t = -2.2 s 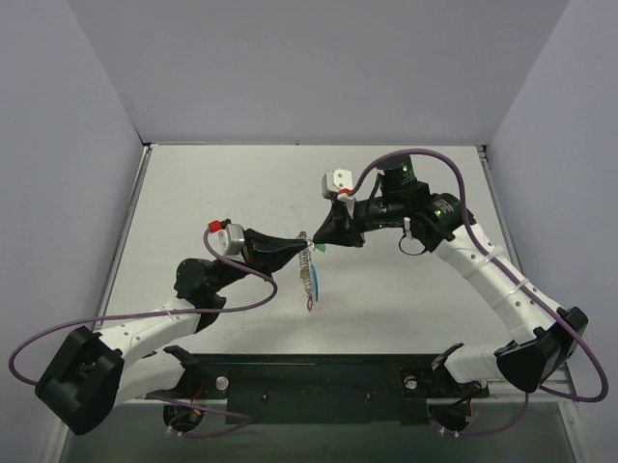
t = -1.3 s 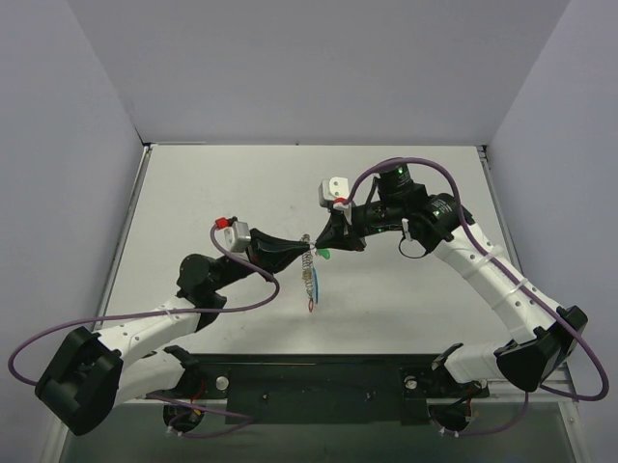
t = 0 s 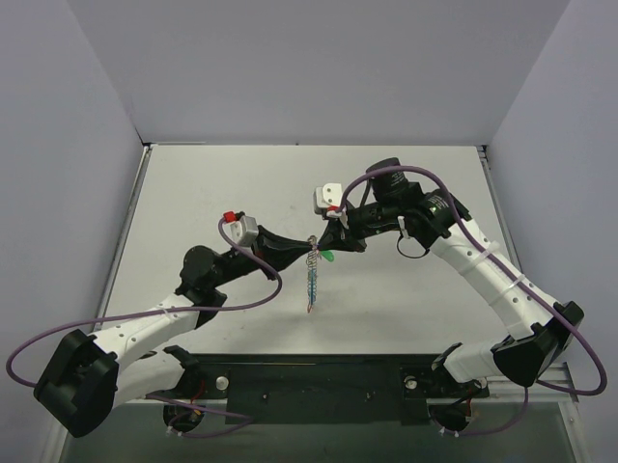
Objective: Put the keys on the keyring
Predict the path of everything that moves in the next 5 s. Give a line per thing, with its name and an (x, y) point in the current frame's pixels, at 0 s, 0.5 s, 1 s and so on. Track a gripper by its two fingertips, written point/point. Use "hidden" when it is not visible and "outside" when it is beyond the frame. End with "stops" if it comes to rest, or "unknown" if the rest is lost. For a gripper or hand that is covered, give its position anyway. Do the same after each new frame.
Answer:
large keyring with blue handle: (312, 273) (313, 271) (310, 267) (303, 263) (304, 261) (307, 266) stops
key with green tag: (326, 255) (319, 256) (316, 254) (312, 247) (309, 243) (314, 250) (316, 251) (315, 249) stops
robot's left gripper: (311, 245)/(311, 245) (310, 243)/(310, 243) (305, 237)/(305, 237) (301, 234)/(301, 234) (298, 227)/(298, 227) (304, 237)/(304, 237) stops
robot's right gripper: (317, 248)/(317, 245) (318, 250)/(318, 247) (315, 246)/(315, 243) (311, 244)/(311, 241) (317, 261)/(315, 246) (314, 228)/(317, 212) (310, 240)/(312, 230) (308, 236)/(312, 227) (307, 235)/(310, 228) (305, 234)/(307, 230) (304, 237)/(306, 234)

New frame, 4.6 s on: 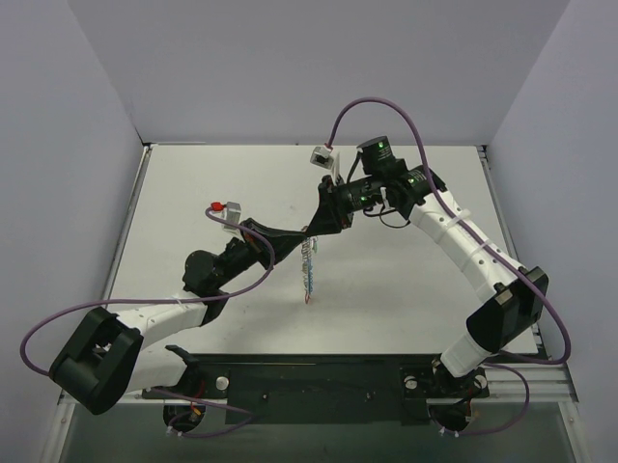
large keyring with blue handle: (308, 264) (308, 264) (307, 264) (306, 265) (308, 264) (310, 267) (323, 273) (347, 278) (356, 278) (352, 281) (353, 284)
key with green tag: (315, 245) (314, 245) (314, 246) (314, 246) (313, 246) (319, 248) (334, 254) (355, 259) (362, 261) stops
robot's left gripper: (305, 234)/(305, 234) (304, 234)/(304, 234) (304, 233)/(304, 233) (304, 233)/(304, 233) (304, 233)/(304, 233) (304, 234)/(305, 235) (296, 226)/(300, 234) (321, 245)/(325, 260) (342, 246)/(345, 257) (347, 250)/(350, 259) (352, 250)/(353, 254)
robot's right gripper: (305, 234)/(307, 230) (305, 237)/(306, 235) (304, 237)/(306, 234) (305, 236)/(306, 234) (306, 236)/(306, 234) (308, 236)/(309, 235) (330, 248)/(331, 246) (357, 257)/(356, 254) stops

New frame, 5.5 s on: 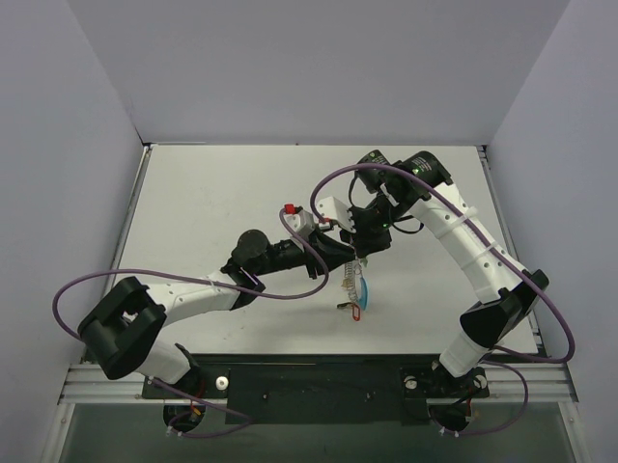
large keyring with blue handle: (355, 285) (351, 281) (347, 278) (343, 275) (337, 267) (326, 259) (329, 259) (323, 255) (324, 257) stops
key with green tag: (363, 262) (360, 260) (356, 259) (353, 257) (344, 247) (335, 240) (333, 240) stops
robot's left gripper: (354, 251)/(355, 256) (356, 254)/(357, 258) (357, 257)/(357, 257) (345, 251)/(345, 251) (336, 236)/(336, 236) (327, 234)/(327, 234) (326, 231)/(326, 231) (321, 227)/(321, 227) (320, 226)/(320, 226) (324, 231)/(324, 231) (323, 231)/(323, 231)
robot's right gripper: (359, 257)/(358, 254) (358, 256)/(358, 253) (358, 256)/(358, 253) (358, 252)/(357, 238) (341, 239)/(343, 227) (327, 234)/(332, 223) (330, 228)/(333, 223) (325, 232)/(327, 227) (328, 222)/(330, 217) (326, 226)/(327, 222) (325, 230)/(327, 227)

